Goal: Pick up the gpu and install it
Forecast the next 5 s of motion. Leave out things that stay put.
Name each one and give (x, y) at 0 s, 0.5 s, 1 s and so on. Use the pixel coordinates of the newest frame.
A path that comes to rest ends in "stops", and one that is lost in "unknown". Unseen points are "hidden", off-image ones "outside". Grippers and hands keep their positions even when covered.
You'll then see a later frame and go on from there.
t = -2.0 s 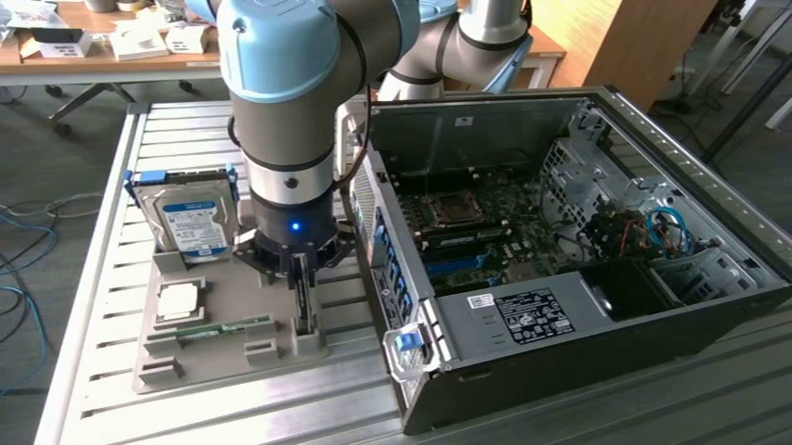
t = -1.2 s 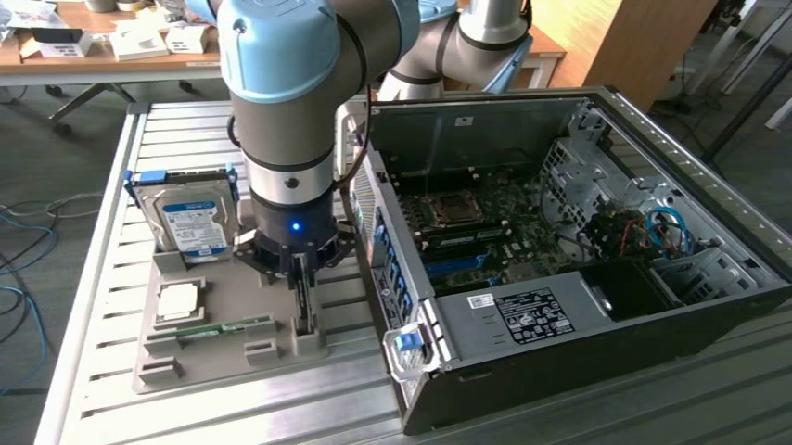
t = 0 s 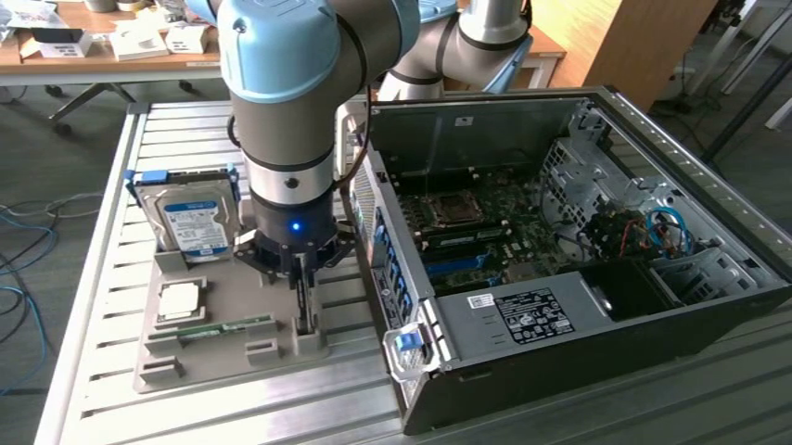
slim graphics card: (304, 282) (304, 282) (304, 282) (304, 282) (304, 281) (304, 280) (304, 278) (304, 277) (304, 273) (303, 268) (302, 262)

